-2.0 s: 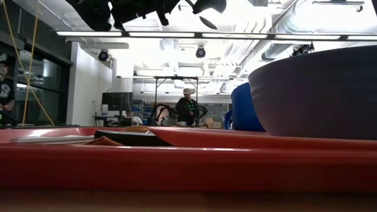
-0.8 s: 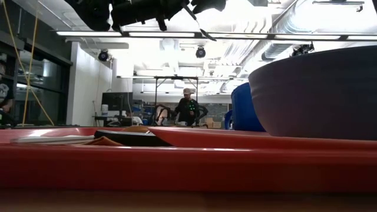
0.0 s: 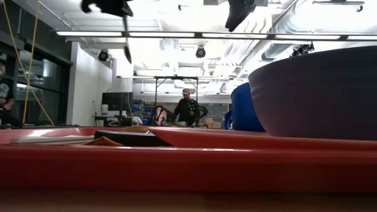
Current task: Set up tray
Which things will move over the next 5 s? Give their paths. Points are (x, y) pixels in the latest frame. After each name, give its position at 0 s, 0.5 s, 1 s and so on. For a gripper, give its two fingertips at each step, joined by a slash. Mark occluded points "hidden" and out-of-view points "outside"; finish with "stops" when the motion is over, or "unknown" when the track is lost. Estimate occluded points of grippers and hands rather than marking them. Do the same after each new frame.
spoon with teal handle: (125, 29) (121, 33) (123, 58) (122, 80) (122, 92) (121, 91) (121, 87) (118, 85) (118, 84) (115, 85) (119, 79)
blue mug: (252, 107) (252, 107) (252, 107) (252, 107) (252, 107) (261, 107) (261, 107) (258, 107) stops
red tray: (188, 160) (188, 160) (188, 160) (188, 160) (188, 160) (188, 168) (188, 173) stops
red plate: (268, 140) (268, 140) (268, 140) (268, 140) (268, 140) (280, 145) (287, 149) stops
purple bowl: (317, 94) (317, 94) (317, 94) (317, 94) (317, 94) (330, 95) (338, 96) stops
knife with black handle: (135, 138) (135, 138) (135, 138) (135, 138) (135, 138) (145, 141) (151, 143) stops
orange cloth napkin: (103, 140) (103, 140) (103, 140) (103, 140) (103, 140) (98, 147) (94, 152) stops
robot's left gripper: (130, 14)/(134, 13) (124, 6)/(128, 4) (128, 26)/(133, 24) (131, 54)/(137, 51) (132, 70)/(137, 68) (132, 81)/(139, 77) (128, 88)/(132, 87) (124, 92)/(129, 90) (123, 93)/(131, 89) (127, 89)/(132, 87) (129, 87)/(133, 86)
robot's right gripper: (227, 28)/(230, 31) (231, 35)/(234, 38) (231, 34)/(234, 39) (230, 33)/(233, 38) (229, 33)/(232, 38) (229, 33)/(232, 38) (227, 31)/(229, 36) stops

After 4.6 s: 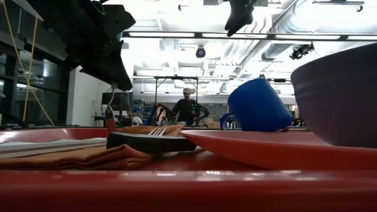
spoon with teal handle: (115, 85) (120, 77) (129, 61) (136, 55) (132, 82) (126, 100) (127, 127) (107, 137) stops
fork with white striped handle: (77, 144) (77, 144) (77, 144) (77, 144) (77, 144) (87, 127) (91, 145) stops
robot's left gripper: (128, 89)/(132, 87) (130, 84)/(133, 83) (140, 45)/(143, 42) (132, 34)/(136, 30) (133, 63)/(138, 58) (126, 91)/(131, 88) (117, 104)/(135, 92) (123, 94)/(143, 81) (133, 88)/(134, 81) (127, 95)/(123, 89) (136, 96)/(132, 94)
robot's right gripper: (226, 30)/(228, 35) (225, 30)/(227, 35) (225, 30)/(227, 35) (225, 30)/(227, 35) (226, 28)/(226, 34) (228, 29)/(228, 35) (228, 29)/(228, 35) (227, 27)/(227, 34) (228, 12)/(223, 22) (237, 19)/(233, 32) (224, 60)/(224, 61)

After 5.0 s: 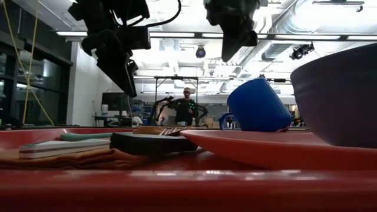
robot's left gripper: (136, 96)/(132, 94) (143, 93)/(138, 92) (144, 92)/(138, 91) (155, 88)/(151, 86) (130, 104)/(126, 103) (131, 104)/(128, 104) stops
robot's right gripper: (224, 60)/(224, 61) (243, 66)/(243, 66) (265, 62)/(265, 62) (247, 65)/(247, 65) (246, 66)/(247, 68) (251, 65)/(259, 74) (250, 87)/(256, 93) (251, 90)/(258, 97) (258, 100)/(265, 106) (262, 111)/(270, 116) (266, 114)/(267, 115)

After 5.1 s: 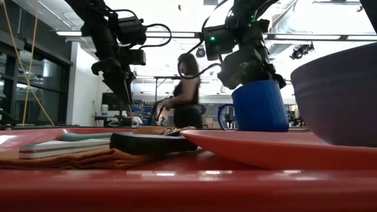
blue mug: (257, 107) (265, 104) (269, 105) (276, 111) (277, 112) (279, 113) (282, 114) stops
purple bowl: (338, 96) (338, 96) (338, 96) (337, 87) (337, 94) stops
robot's left gripper: (132, 103)/(129, 103) (132, 103)/(129, 103) (133, 103)/(130, 103) (133, 103)/(130, 103) (133, 103)/(130, 103) (133, 103)/(130, 103) (133, 103)/(130, 103) (136, 95)/(130, 91) (109, 80)/(98, 68) (118, 68)/(110, 55) (96, 82)/(96, 73)
robot's right gripper: (267, 115)/(267, 115) (274, 107)/(274, 107) (281, 105)/(281, 105) (294, 119)/(294, 119) (287, 97)/(288, 97) (295, 97)/(301, 96) (275, 76)/(284, 79) (227, 42)/(234, 49) (237, 53)/(238, 53) (258, 47)/(258, 47) (283, 9)/(283, 9)

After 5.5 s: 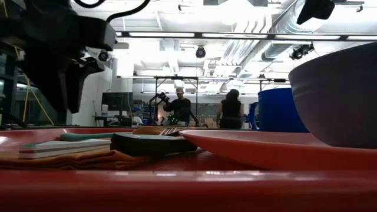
spoon with teal handle: (107, 137) (107, 137) (107, 137) (107, 137) (104, 136) (97, 127) (93, 107) (71, 101) (65, 122) (66, 123) (70, 131)
blue mug: (283, 114) (283, 114) (283, 114) (283, 114) (279, 114) (272, 114) stops
red plate: (286, 149) (286, 149) (286, 149) (286, 149) (283, 148) (278, 147) stops
purple bowl: (337, 95) (337, 95) (337, 95) (337, 95) (334, 95) (329, 95) stops
fork with white striped handle: (91, 145) (91, 145) (91, 145) (92, 146) (97, 138) (97, 131) (82, 142) stops
knife with black handle: (154, 144) (154, 144) (154, 144) (154, 144) (150, 144) (142, 143) (141, 143) (141, 143) (141, 143) (141, 143) (144, 144)
orange cloth napkin: (94, 153) (94, 153) (94, 153) (94, 153) (90, 152) (84, 150) stops
robot's left gripper: (78, 113)/(65, 113) (93, 113)/(79, 114) (87, 133)/(71, 134) (88, 145)/(72, 147) (82, 145)/(76, 146) (82, 132)/(81, 132) (70, 114)/(74, 112) (44, 110)/(50, 107) (23, 132)/(30, 131) (25, 132)/(31, 132) (27, 149)/(33, 149)

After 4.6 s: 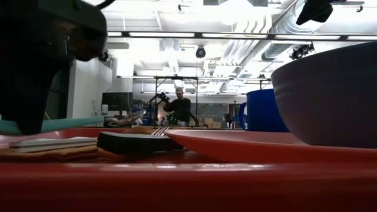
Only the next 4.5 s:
spoon with teal handle: (66, 124) (71, 133) (80, 131) (80, 132) (80, 133) (79, 134) (78, 136) stops
robot's left gripper: (25, 134)/(31, 134) (31, 149)/(37, 148) (47, 146)/(54, 145) (49, 145)/(63, 145) (45, 146)/(58, 146) (46, 119)/(59, 119) (105, 115)/(115, 107) (125, 111)/(136, 102) (130, 107)/(139, 92) (132, 126)/(150, 109)

